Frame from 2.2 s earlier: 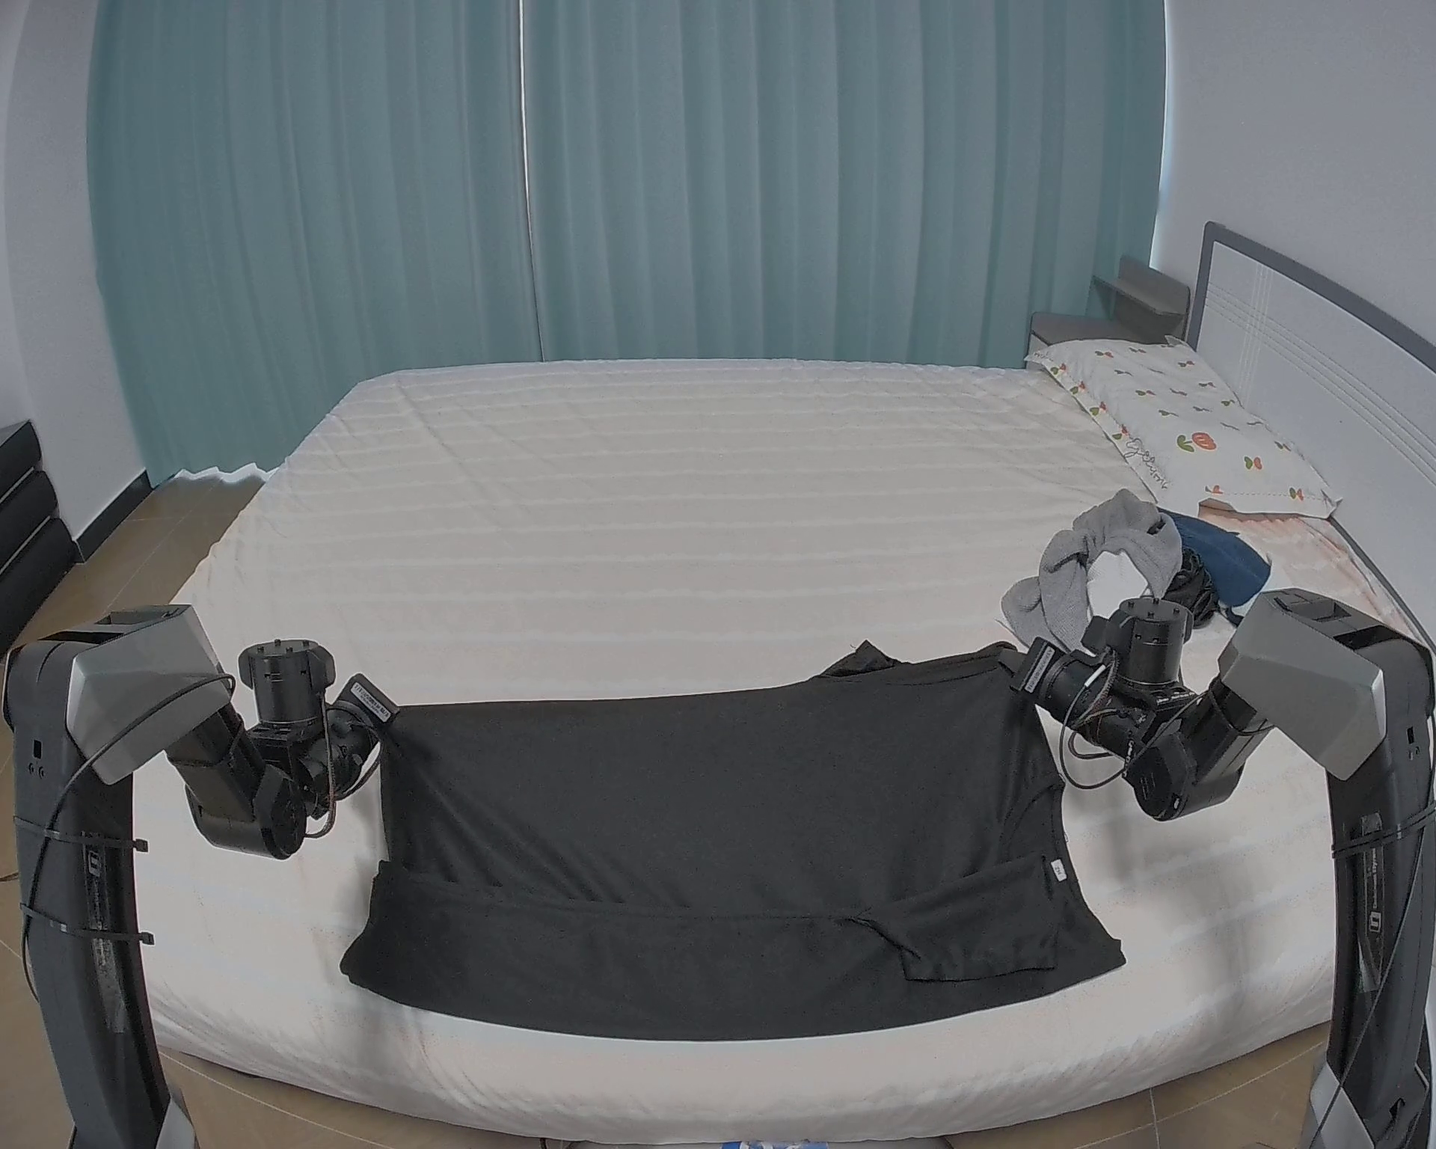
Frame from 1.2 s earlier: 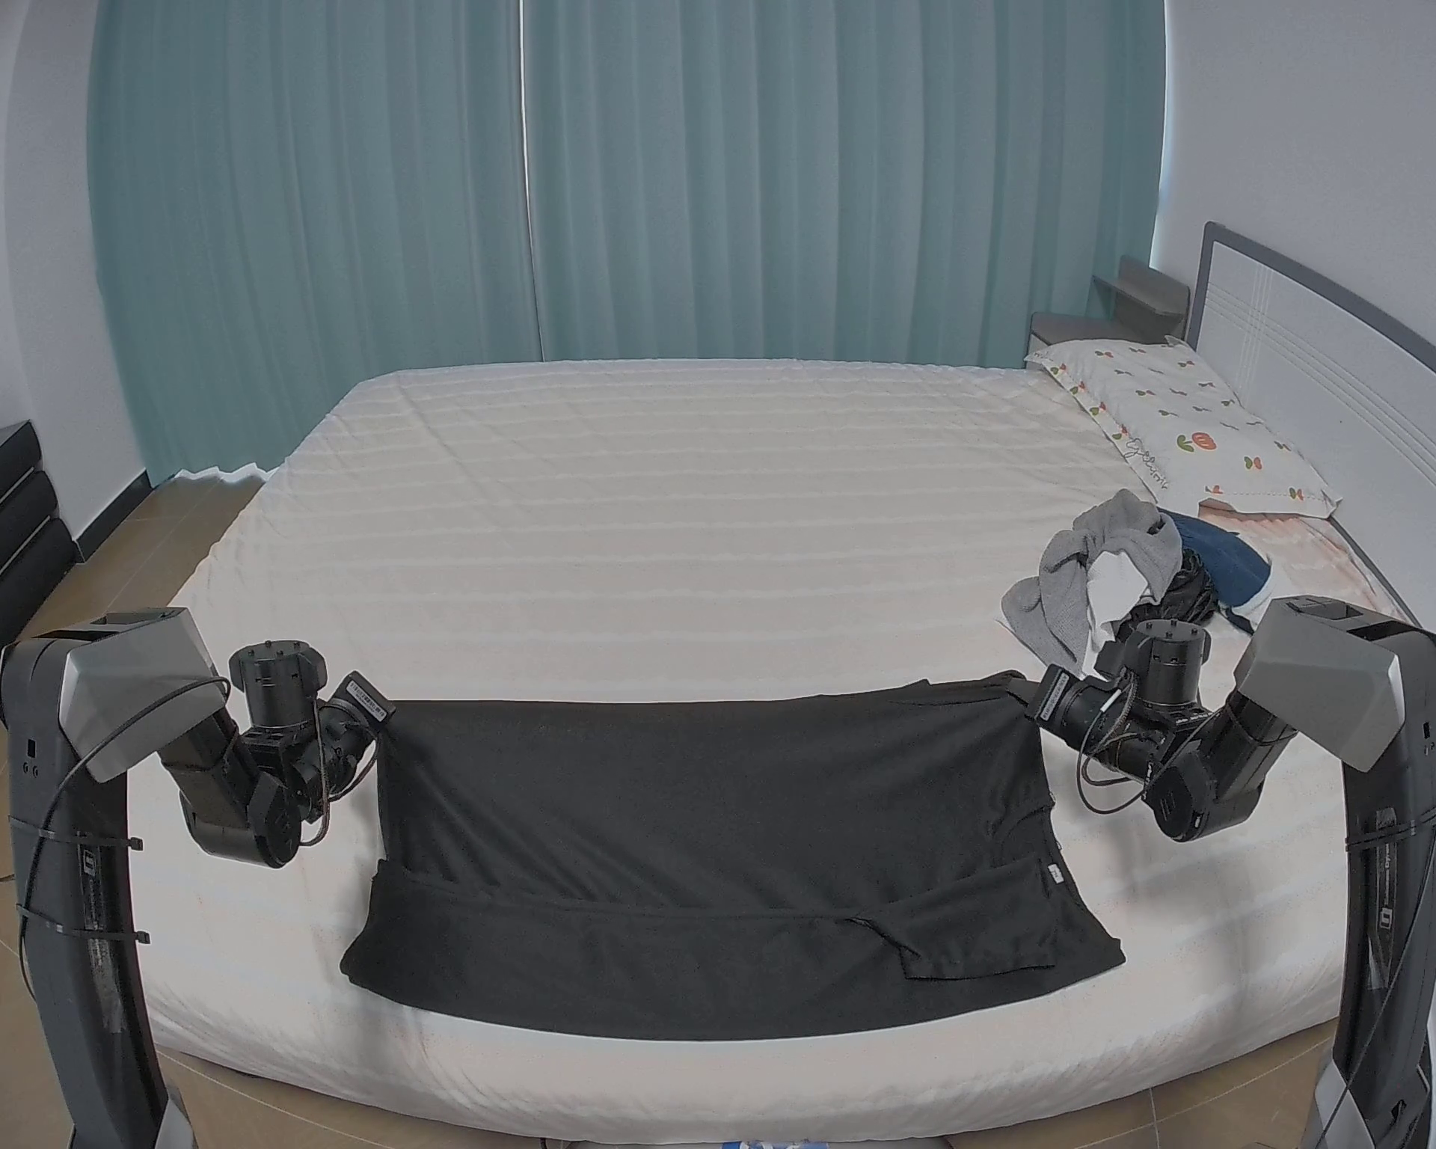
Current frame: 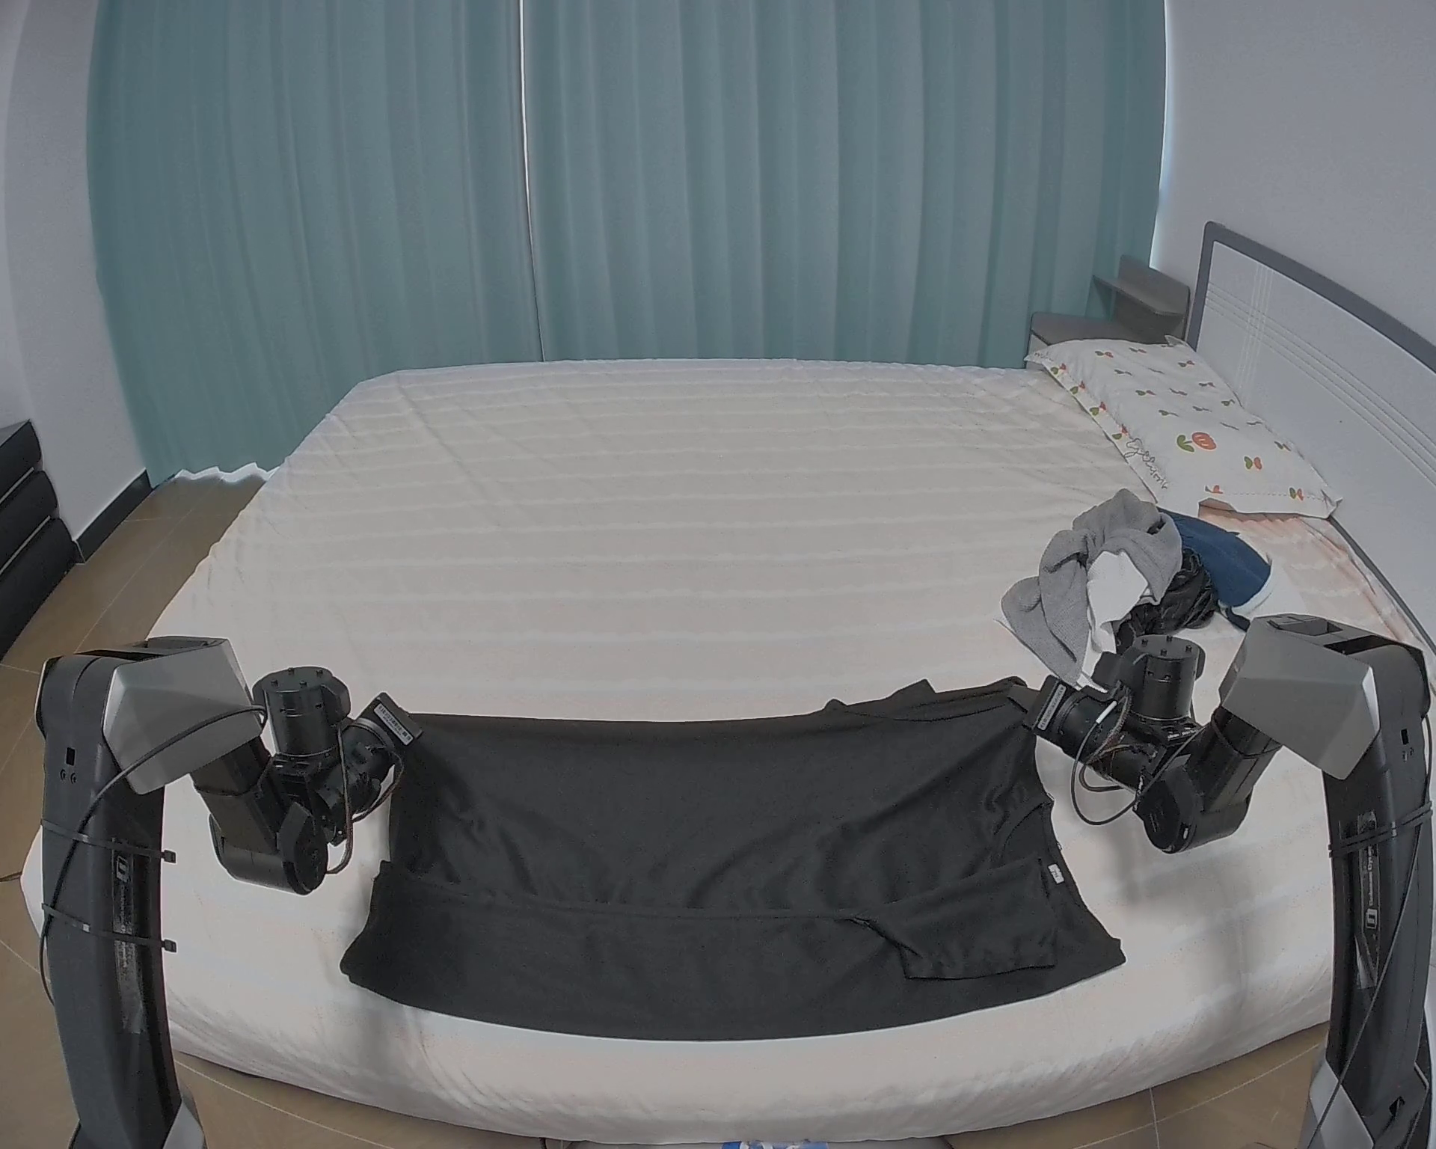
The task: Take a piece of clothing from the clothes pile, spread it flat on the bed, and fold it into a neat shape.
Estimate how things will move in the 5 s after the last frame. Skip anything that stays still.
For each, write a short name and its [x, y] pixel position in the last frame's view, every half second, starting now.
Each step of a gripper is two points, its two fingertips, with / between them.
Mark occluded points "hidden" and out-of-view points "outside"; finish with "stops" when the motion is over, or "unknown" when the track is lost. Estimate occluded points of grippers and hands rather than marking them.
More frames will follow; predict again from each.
black T-shirt: [731, 869] [731, 864] [731, 859] [731, 886] [734, 904] stops
robot's left gripper: [397, 715]/[401, 712] [379, 711]/[382, 708] [379, 707]/[383, 704] [364, 730]/[368, 727] [373, 816]/[378, 814] [351, 882]/[421, 857] [318, 820]/[374, 767] [344, 783]/[394, 713] [391, 807]/[443, 739] [387, 804]/[430, 751] [408, 781]/[411, 778]
robot's right gripper: [1021, 682]/[1024, 684] [1042, 678]/[1045, 680] [1037, 675]/[1040, 677] [1042, 724]/[1045, 726] [1049, 818]/[1052, 818] [1036, 825]/[1093, 852] [1053, 774]/[1098, 822] [1040, 770]/[1090, 817] [1027, 771]/[1077, 820] [1029, 779]/[1078, 828] [1014, 781]/[1061, 824]

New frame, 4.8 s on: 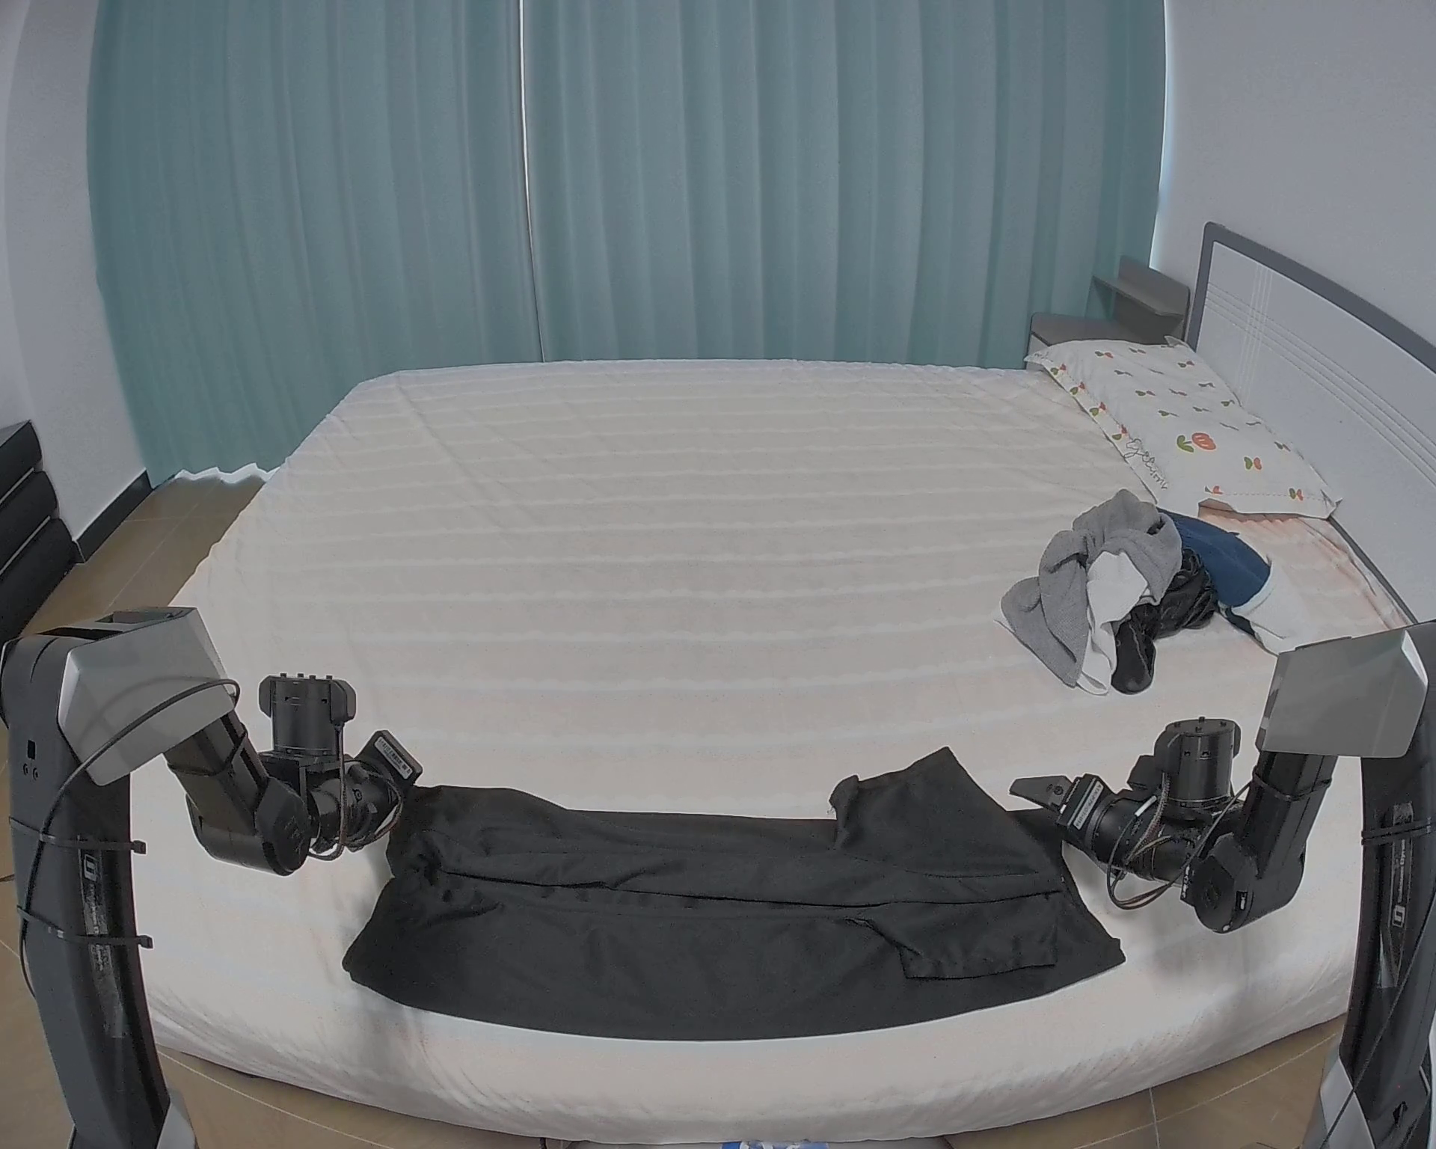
robot's left gripper: [408, 779]/[411, 776] [408, 784]/[411, 780] [407, 786]/[410, 782] [384, 813]/[435, 748] [385, 813]/[436, 747] [386, 813]/[437, 748] [385, 813]/[436, 748] [384, 813]/[435, 748] [384, 814]/[435, 749] [378, 811]/[426, 743] [360, 785]/[410, 712]
robot's right gripper: [1019, 777]/[1069, 825] [1047, 789]/[1050, 792] [1062, 764]/[1064, 766] [1046, 719]/[1095, 768] [971, 757]/[1029, 793] [982, 777]/[1019, 799] [1027, 801]/[1030, 803] [1039, 849]/[1042, 850] [1017, 846]/[1060, 857] [1014, 781]/[1074, 815] [995, 749]/[1062, 804]

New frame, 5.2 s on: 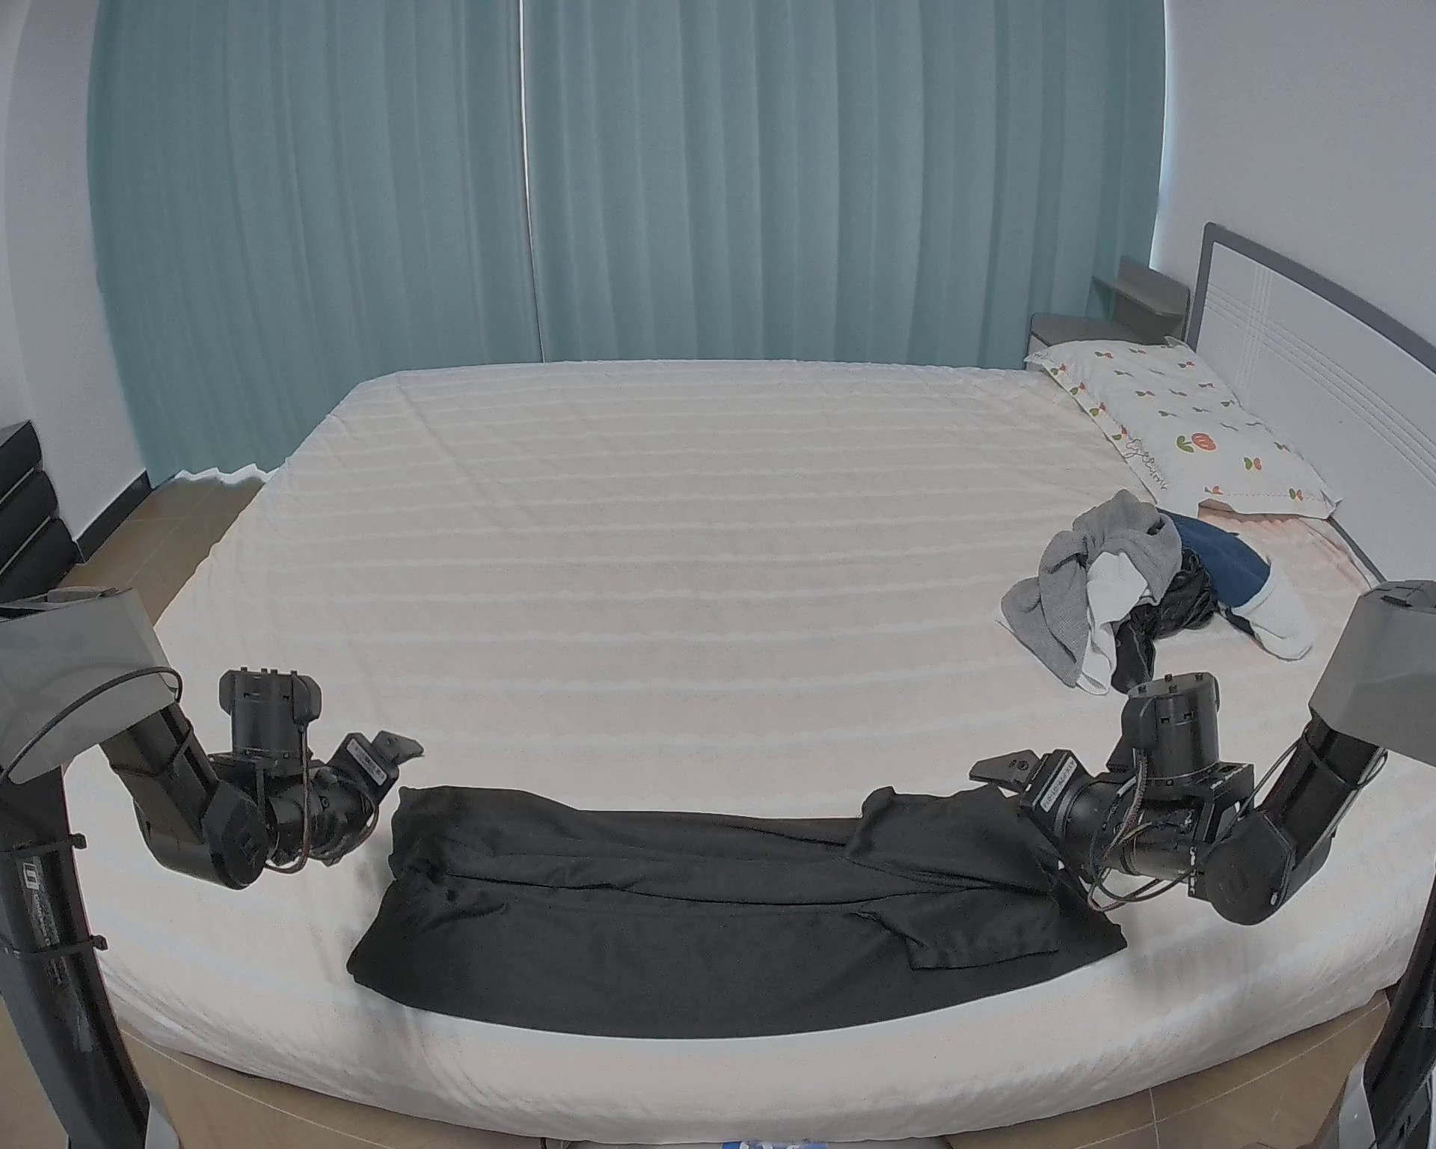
robot's left gripper: [365, 820]/[418, 748] [381, 871]/[441, 807] [399, 845]/[402, 842] [378, 833]/[381, 829] [361, 830]/[365, 826] [363, 825]/[366, 822] [363, 817]/[367, 813] [362, 811]/[366, 807] [363, 758]/[365, 753] [366, 783]/[369, 779] [374, 845]/[377, 842]
robot's right gripper: [980, 760]/[1040, 829] [978, 809]/[1041, 874] [972, 823]/[1036, 886] [964, 829]/[1030, 891] [953, 835]/[1021, 896] [947, 822]/[1012, 887] [977, 860]/[987, 869] [987, 828]/[990, 831] [1007, 697]/[1009, 702] [1021, 779]/[1025, 783] [1017, 843]/[1021, 845]

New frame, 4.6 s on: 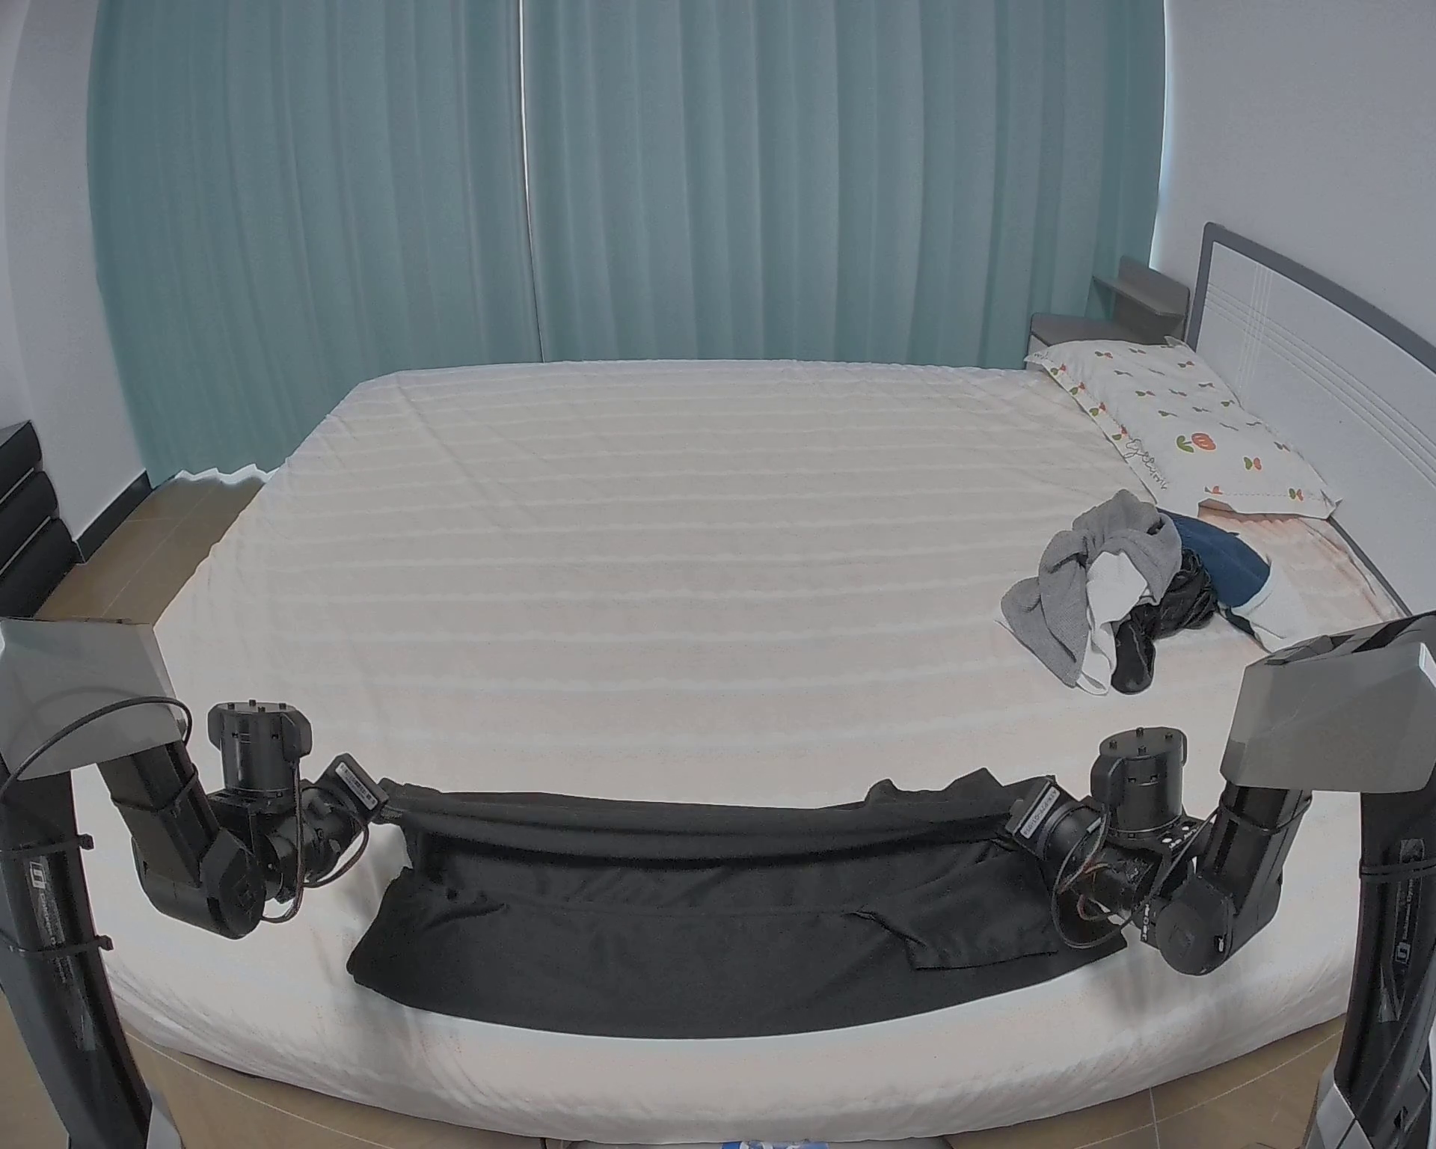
robot's left gripper: [366, 796]/[369, 793] [375, 854]/[379, 851] [375, 877]/[379, 874] [361, 882]/[389, 866] [335, 848]/[401, 790] [365, 815]/[421, 752] [391, 815]/[428, 774] [394, 799]/[397, 795] [395, 803]/[397, 799] [375, 838]/[422, 771] [373, 838]/[421, 768]
robot's right gripper: [1022, 797]/[1026, 799] [1018, 847]/[1021, 849] [1024, 849]/[1028, 851] [1006, 848]/[1050, 869] [1025, 777]/[1094, 823] [1032, 762]/[1086, 819] [1031, 771]/[1084, 827] [1032, 764]/[1083, 821] [1027, 759]/[1076, 815] [1047, 787]/[1050, 790] [1028, 759]/[1078, 816]

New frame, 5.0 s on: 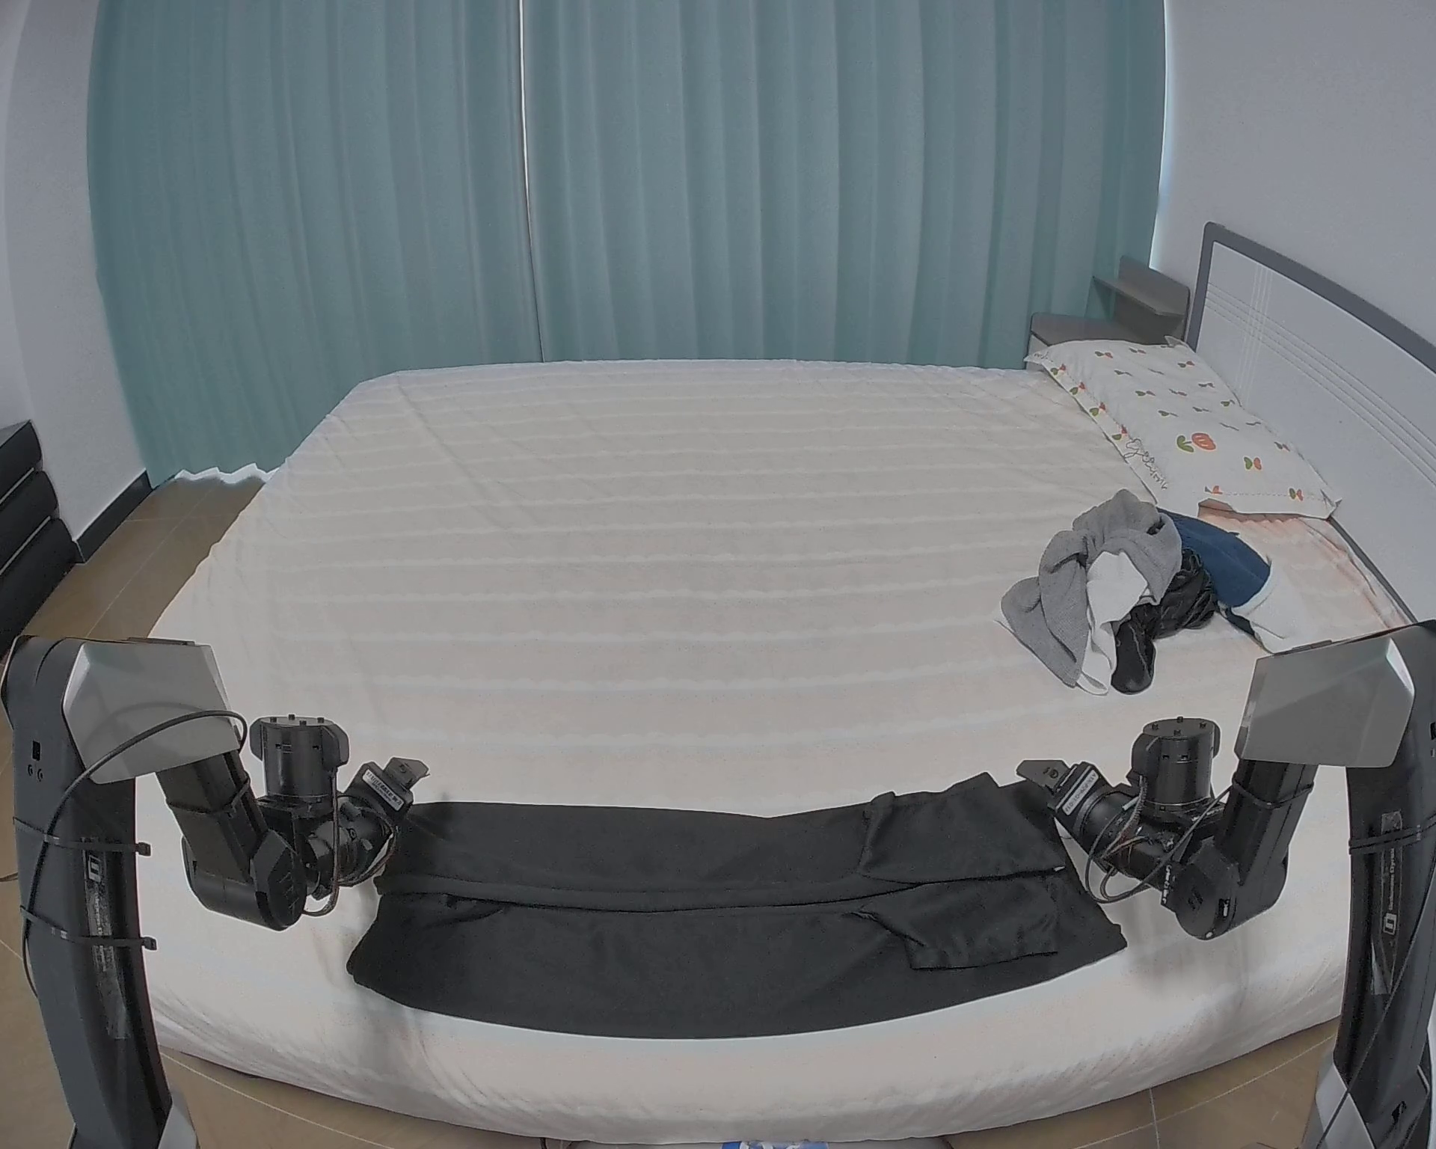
black T-shirt: [736, 909] [736, 909] [736, 909] [736, 877] stops
robot's left gripper: [373, 838]/[421, 768] [344, 836]/[392, 764] [355, 905]/[408, 839] [350, 907]/[406, 847] [364, 934]/[408, 897] [359, 932]/[363, 929] [330, 951]/[389, 899] [340, 880]/[393, 818] [370, 891]/[428, 834] [395, 879]/[399, 876] [389, 879]/[394, 873]
robot's right gripper: [1028, 759]/[1078, 816] [1048, 759]/[1100, 819] [1028, 775]/[1086, 832] [1030, 780]/[1089, 836] [1028, 783]/[1087, 838] [1025, 787]/[1085, 842] [1025, 786]/[1085, 841] [1024, 787]/[1084, 841] [1022, 789]/[1082, 843] [1020, 791]/[1081, 845] [1002, 806]/[1065, 857]

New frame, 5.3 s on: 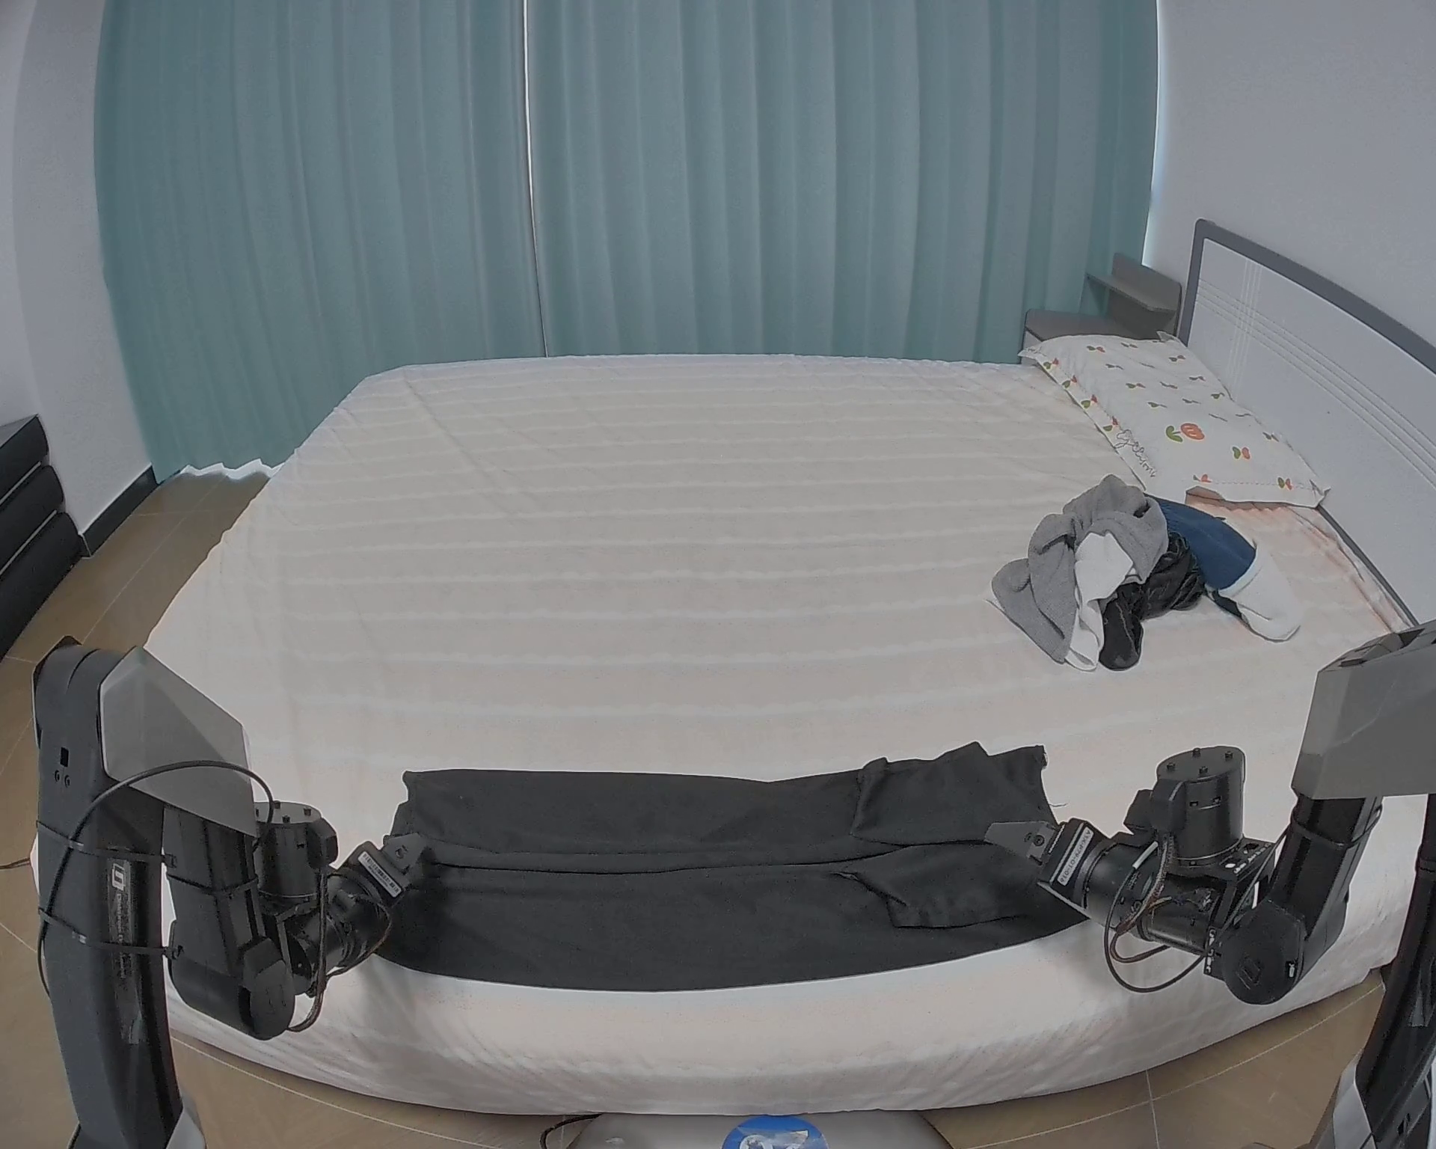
black T-shirt: [734, 869] [734, 869] [734, 869] [734, 869] [734, 869] [713, 873] [705, 875] [704, 875] [703, 874] [700, 873] [698, 851]
robot's left gripper: [363, 898]/[416, 841] [335, 871]/[382, 801] [335, 872]/[382, 802] [335, 874]/[383, 804] [340, 873]/[387, 804] [341, 861]/[392, 794] [325, 840]/[398, 801] [351, 855]/[428, 823] [398, 857]/[405, 855] [383, 843]/[389, 841] [384, 836]/[391, 833]

